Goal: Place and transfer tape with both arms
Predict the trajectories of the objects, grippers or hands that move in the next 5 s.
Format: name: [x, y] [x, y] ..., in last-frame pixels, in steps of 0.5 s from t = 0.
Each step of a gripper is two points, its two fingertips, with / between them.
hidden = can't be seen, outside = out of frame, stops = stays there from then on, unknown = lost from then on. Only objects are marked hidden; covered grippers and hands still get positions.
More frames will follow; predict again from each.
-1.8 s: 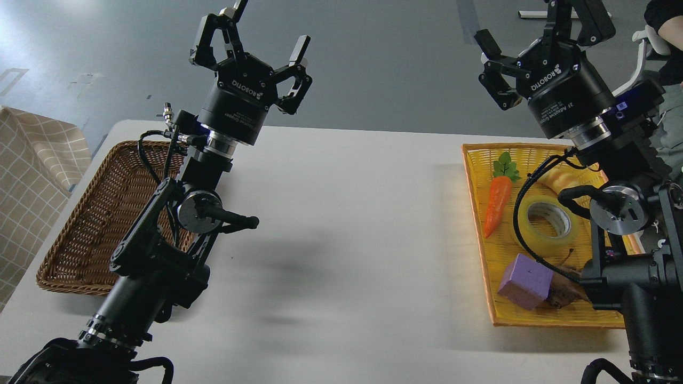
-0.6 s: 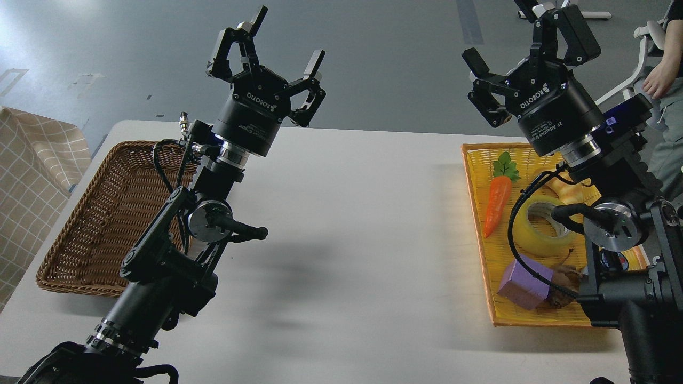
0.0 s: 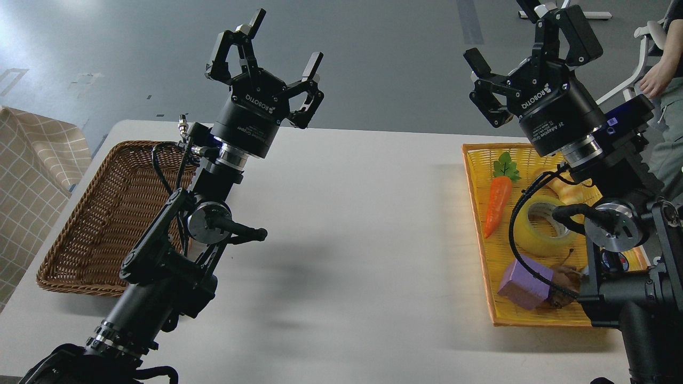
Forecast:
robot's left gripper: [260, 12]/[313, 50] [255, 10]/[310, 48] [245, 12]/[302, 47] [240, 11]/[299, 45] [240, 14]/[297, 48] [238, 14]/[296, 48] [238, 15]/[296, 49] [240, 20]/[297, 53] [240, 26]/[297, 59] stops
robot's right gripper: outside/[472, 46] outside/[473, 46] outside/[475, 45] outside/[473, 47] outside/[473, 44] outside/[553, 16] outside [667, 119]/outside [610, 175]/[654, 183] [579, 204]/[617, 210] [559, 203]/[596, 206]

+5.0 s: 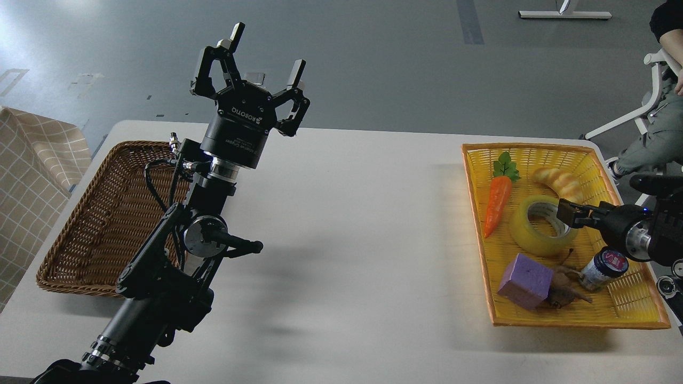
yellow tape roll: [544, 225] [544, 225] [544, 225] [550, 225] [548, 223] [548, 184] [552, 121] [432, 117] [353, 158] [340, 197] [348, 216]
robot's left gripper: [239, 26]/[296, 59] [239, 25]/[295, 58] [238, 25]/[295, 58] [238, 25]/[295, 58] [236, 24]/[293, 57] [235, 26]/[292, 59] [235, 26]/[292, 59] [229, 22]/[286, 56] [220, 20]/[277, 53] [216, 19]/[274, 52] [214, 18]/[272, 51]
robot's right gripper: [559, 204]/[596, 207] [561, 211]/[597, 214] [552, 216]/[581, 219] [564, 223]/[580, 225] [567, 222]/[570, 223] [556, 208]/[559, 208] [580, 122]/[583, 122] [432, 99]/[435, 100] [362, 155]/[365, 154] [352, 192]/[355, 191] [361, 207]/[364, 206]

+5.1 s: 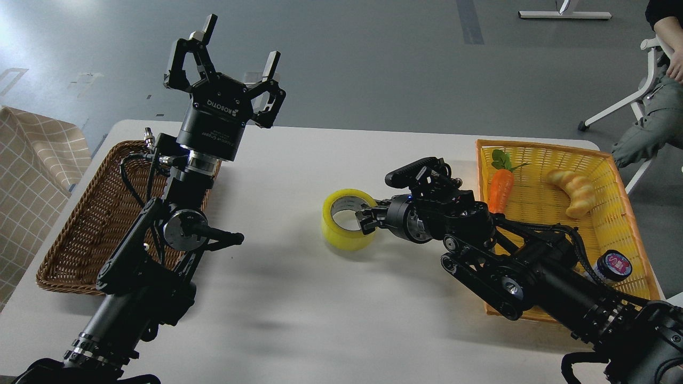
yellow tape roll: [350, 220] [363, 223] stops
robot's left gripper: [211, 17]/[270, 50] [206, 17]/[266, 49] [208, 17]/[266, 50] [205, 15]/[262, 51] [204, 15]/[259, 52] [202, 10]/[259, 47] [234, 14]/[282, 52] [340, 62]/[340, 91] [375, 107]/[341, 113] [361, 164]/[326, 158] [328, 178]/[293, 167]
robot's right gripper: [364, 210]/[367, 209] [364, 220]/[393, 209] [354, 184]/[391, 179] [332, 60]/[362, 84] outside/[490, 5] outside outside outside outside outside outside

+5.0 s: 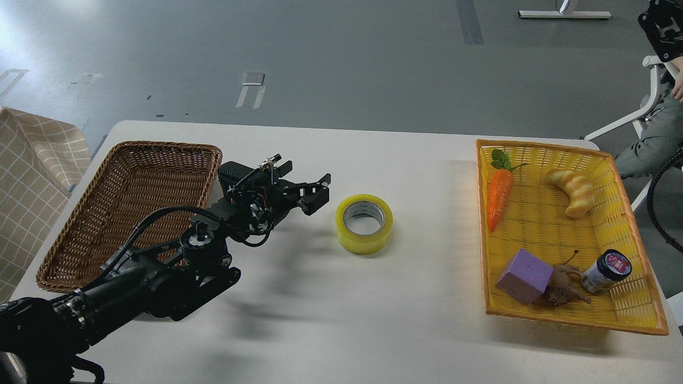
yellow tape roll: [364, 224] [364, 224] [364, 224] [364, 224] [364, 224] [364, 224] [356, 222] [332, 182] [234, 156] [179, 168] [142, 190]
robot's left gripper: [328, 178]/[293, 167] [344, 172]/[308, 165] [368, 192]/[332, 184] [365, 205]/[330, 196] [372, 216]/[339, 205] [356, 211]/[344, 207] [346, 207]/[342, 206] [324, 163]/[321, 162] [213, 135]/[210, 133] [149, 161]/[146, 159] [126, 175]/[122, 174]

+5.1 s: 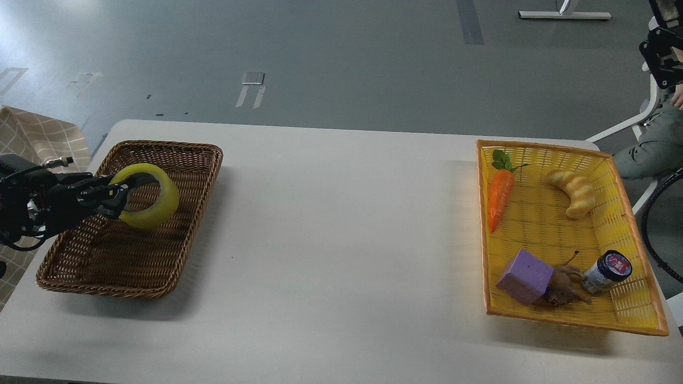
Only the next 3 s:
yellow tape roll: [144, 196] [143, 199] [140, 208] stops
robot's left gripper: [128, 179]/[125, 178] [128, 185]/[124, 183] [134, 197]/[100, 184] [123, 197]/[84, 186] [113, 83]/[82, 95] outside/[201, 12] outside
robot's right gripper: outside outside outside outside outside outside/[611, 8] outside

